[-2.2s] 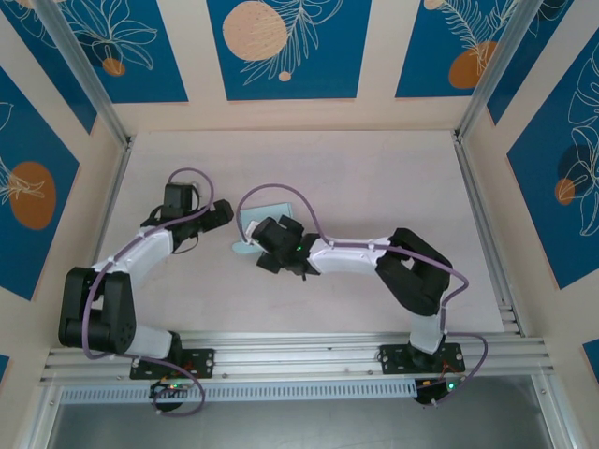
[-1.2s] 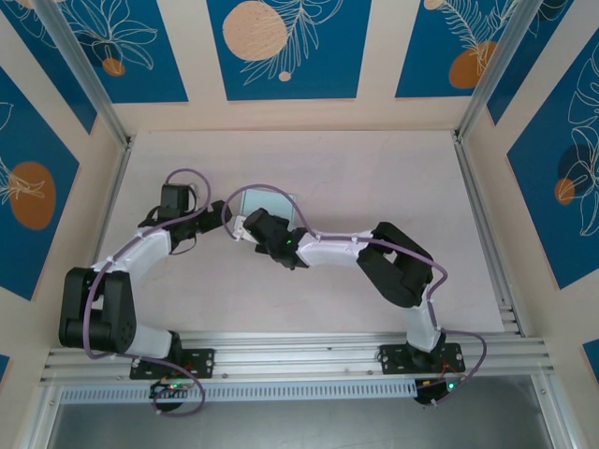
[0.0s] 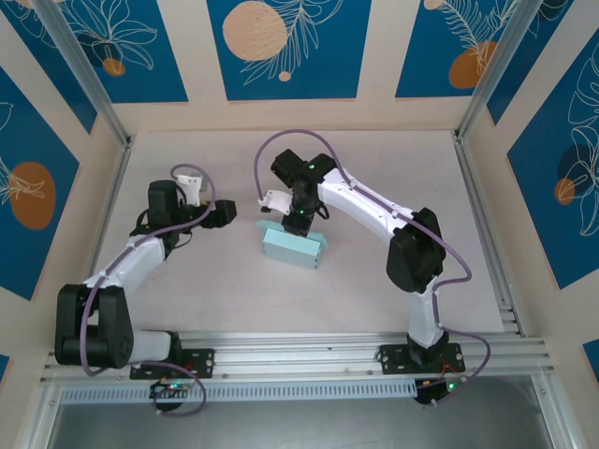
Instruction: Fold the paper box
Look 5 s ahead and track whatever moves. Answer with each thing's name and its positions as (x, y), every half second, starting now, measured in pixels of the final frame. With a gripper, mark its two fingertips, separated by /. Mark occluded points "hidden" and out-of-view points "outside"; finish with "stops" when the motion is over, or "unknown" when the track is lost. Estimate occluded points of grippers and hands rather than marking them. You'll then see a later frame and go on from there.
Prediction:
robot's left gripper: (211, 204)/(234, 205) (237, 202)/(246, 217) (250, 209)/(257, 224) (244, 201)/(256, 215) (253, 200)/(264, 218) (257, 208)/(263, 223) (259, 215)/(263, 226) (265, 215)/(267, 221) (271, 220)/(271, 220) (272, 220)/(272, 220) (270, 223)/(273, 225)
robot's right gripper: (293, 230)/(293, 230) (289, 227)/(291, 221) (287, 227)/(297, 208) (328, 221)/(350, 213) (336, 236)/(351, 234) (325, 238)/(340, 236) (319, 233)/(329, 231) (322, 233)/(325, 233) (327, 230)/(327, 230) stops

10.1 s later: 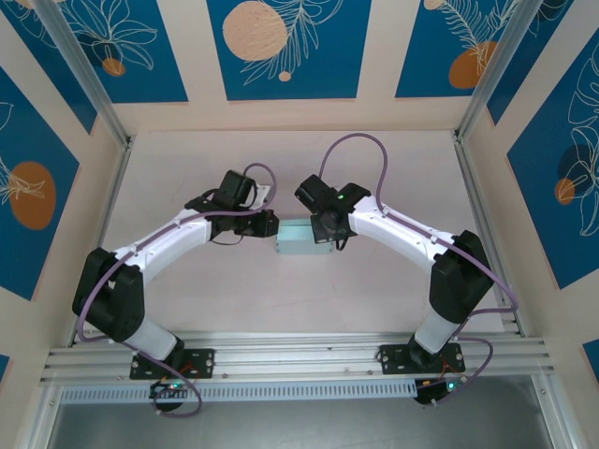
robot's left gripper: (278, 229)/(279, 229) (279, 226)/(279, 226) (278, 226)/(278, 226) (275, 225)/(275, 225) (274, 224)/(274, 224) (273, 224)/(273, 224) (273, 225)/(273, 225) (275, 226)/(275, 226) (268, 230)/(280, 233) (267, 211)/(288, 216) (272, 215)/(289, 219)

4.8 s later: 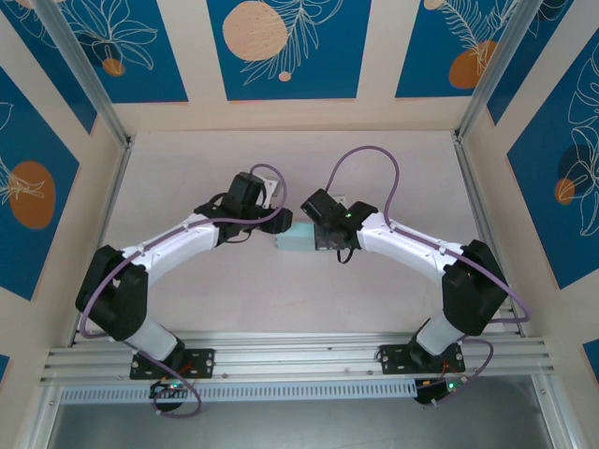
robot's left gripper: (272, 214)/(289, 218) (275, 216)/(289, 218) (276, 214)/(290, 215) (276, 213)/(290, 215) (276, 214)/(290, 215) (278, 216)/(289, 217) (277, 218)/(288, 218) (276, 220)/(287, 221) (272, 221)/(282, 221) (268, 225)/(280, 223) (269, 227)/(277, 225)
robot's right gripper: (332, 236)/(332, 236) (331, 235)/(332, 235) (324, 238)/(336, 237) (322, 217)/(343, 219) (323, 221)/(339, 225) (326, 223)/(334, 226) (329, 224)/(335, 226) (330, 226)/(337, 229) (329, 226)/(333, 229) (325, 224)/(330, 227) (322, 223)/(336, 229)

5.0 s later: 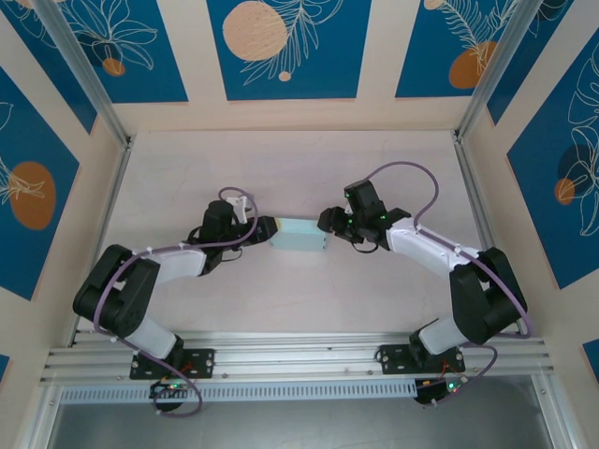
light blue paper box: (299, 235) (299, 235) (299, 235) (299, 235) (299, 234) (298, 233) (298, 228) (299, 222) (300, 222) (293, 220) (292, 220)
robot's left gripper: (269, 227)/(277, 225) (270, 226)/(278, 224) (270, 226)/(278, 224) (270, 226)/(278, 224) (270, 225)/(276, 224) (269, 225)/(273, 224) (262, 249)/(264, 249) (254, 249)/(263, 247) (265, 224)/(275, 221) (264, 224)/(272, 221) (225, 201)/(248, 194)
robot's right gripper: (322, 223)/(337, 229) (327, 223)/(344, 232) (325, 229)/(336, 237) (326, 229)/(333, 236) (325, 232)/(328, 235) (324, 229)/(327, 232) (326, 251)/(330, 253) (329, 245)/(343, 250) (319, 220)/(337, 227) (306, 219)/(320, 223) (323, 194)/(354, 200)

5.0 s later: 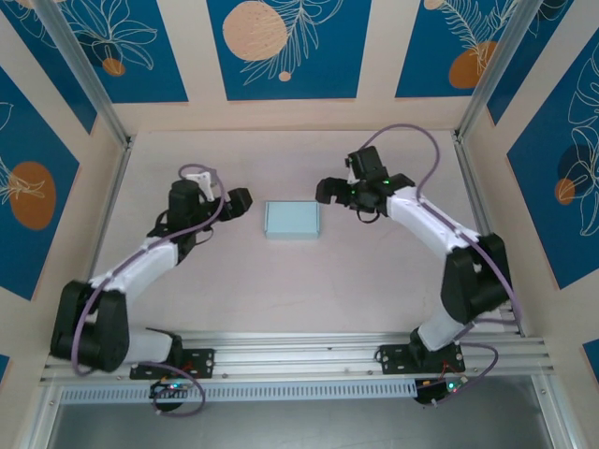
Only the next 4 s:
robot's left gripper: (226, 201)/(249, 194) (174, 223)/(208, 219) (164, 236)/(198, 236) (175, 224)/(208, 228) (184, 214)/(216, 219) stops
robot's right gripper: (322, 195)/(353, 200) (373, 213)/(408, 220) (385, 224)/(419, 226) (395, 210)/(428, 213) (390, 208)/(422, 209) (380, 211)/(411, 208) (373, 216)/(401, 212) (386, 206)/(417, 208) (376, 209)/(406, 208)

